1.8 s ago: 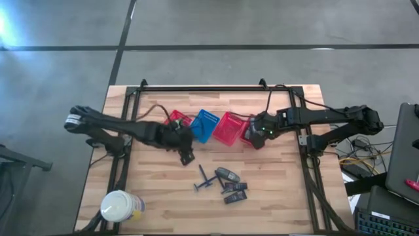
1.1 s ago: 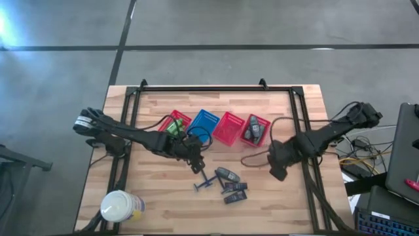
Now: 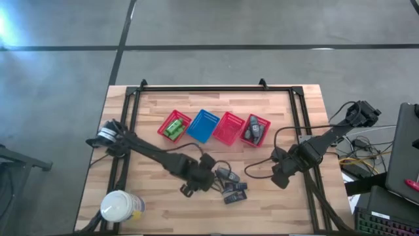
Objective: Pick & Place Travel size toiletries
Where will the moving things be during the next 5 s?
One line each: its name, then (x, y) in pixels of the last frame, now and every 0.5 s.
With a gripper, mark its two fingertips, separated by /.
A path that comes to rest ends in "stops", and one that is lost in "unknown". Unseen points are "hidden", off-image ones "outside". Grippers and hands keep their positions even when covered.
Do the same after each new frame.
dark blue razor: hidden hidden (205, 176) (205, 176) (205, 176) hidden hidden hidden hidden hidden (201, 126)
robot's left gripper: (208, 175)/(203, 183) (208, 169)/(200, 175) (208, 172)/(201, 178) (208, 175)/(204, 179) (205, 174)/(204, 174) (210, 133)/(211, 133) (206, 122)/(206, 122) (205, 122)/(205, 122) (206, 122)/(206, 122) (201, 123)/(201, 123) (198, 123)/(200, 124)

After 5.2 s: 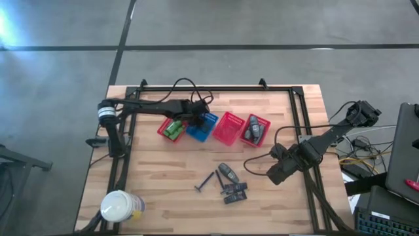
dark blue razor: (204, 182) (204, 182) (204, 182) (204, 182) (203, 176) (202, 162) (202, 147) (202, 132) (202, 126) stops
robot's left gripper: (199, 120)/(203, 123) (196, 139)/(200, 143) (197, 169)/(204, 174) (203, 177)/(208, 182) (206, 180)/(206, 180) (204, 128)/(205, 128) (206, 116)/(206, 117) (202, 122)/(204, 123) (210, 140)/(209, 147) (218, 181)/(213, 185) (224, 183)/(219, 187)

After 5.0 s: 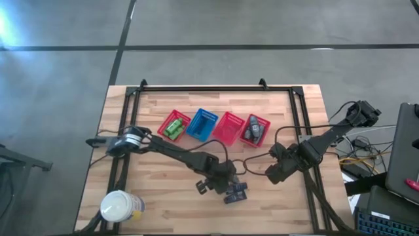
dark blue razor: (221, 182) hidden hidden hidden (203, 127) stops
small grey bottle: (228, 173) (228, 173) (228, 173) (228, 173) (228, 173) (228, 173) (228, 173) (228, 173) (230, 173) (245, 147) (255, 131)
robot's left gripper: (224, 183)/(219, 187) (220, 182)/(217, 184) (214, 181)/(214, 182) (207, 127)/(207, 127) (202, 123)/(203, 123) (201, 118)/(206, 121) (193, 126)/(196, 133) (180, 129)/(182, 136) (179, 130)/(181, 137) (183, 127)/(185, 134) (184, 125)/(186, 132)
robot's right gripper: (270, 172)/(281, 161) (270, 172)/(280, 161) (270, 171)/(281, 161) (270, 171)/(281, 160) (271, 171)/(281, 160) (256, 178)/(265, 168) (231, 177)/(242, 167) (225, 178)/(234, 166) (223, 177)/(231, 167) (230, 160)/(237, 155) (255, 122)/(263, 125)

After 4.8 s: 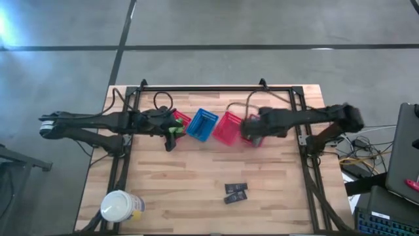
small grey bottle: (255, 132) (254, 129) (253, 124) stops
small dark tube: (236, 187) (236, 187) (236, 187) (236, 187) (236, 187) (236, 187) (236, 187) hidden hidden hidden (226, 127)
robot's right gripper: (255, 128)/(264, 129) (258, 125)/(266, 128) (256, 126)/(267, 129) (253, 125)/(269, 126) (243, 154)/(255, 145) (244, 185)/(247, 172) (242, 191)/(242, 179) (241, 191)/(241, 182) (242, 181)/(243, 178) (224, 132)/(226, 133) (223, 125)/(227, 127)

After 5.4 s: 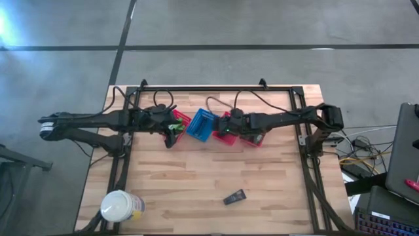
small dark tube: (235, 197) (235, 197) hidden hidden hidden hidden hidden hidden (232, 124) stops
robot's left gripper: (180, 123)/(183, 130) (180, 123)/(183, 130) (180, 124)/(182, 131) (179, 125)/(182, 132) (179, 125)/(182, 132) (180, 124)/(183, 131) (182, 124)/(184, 131) (179, 128)/(181, 134) (182, 137)/(182, 144) (182, 98)/(185, 104) (154, 85)/(159, 91)
robot's right gripper: (218, 126)/(225, 129) (231, 193)/(232, 182) (229, 204)/(225, 186) (232, 208)/(227, 191) (232, 203)/(230, 193) (226, 175)/(227, 174) (229, 122)/(232, 123) (228, 124)/(235, 126) (213, 156)/(218, 153) (212, 109)/(214, 106) (252, 76)/(254, 75)

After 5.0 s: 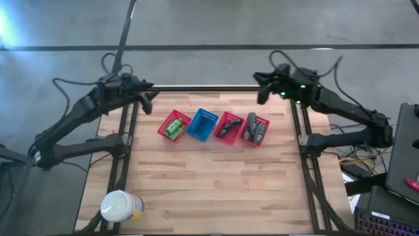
robot's left gripper: (154, 85)/(159, 91) (128, 82)/(134, 88) (119, 90)/(126, 94) (120, 91)/(126, 95) (99, 94)/(108, 95) (102, 93)/(110, 92) (108, 100)/(115, 99) (103, 90)/(111, 88) stops
robot's right gripper: (252, 76)/(254, 75) (272, 84)/(273, 83) (276, 99)/(279, 97) (269, 110)/(273, 108) (270, 110)/(275, 107) (272, 107)/(278, 104) (276, 104)/(281, 101) stops

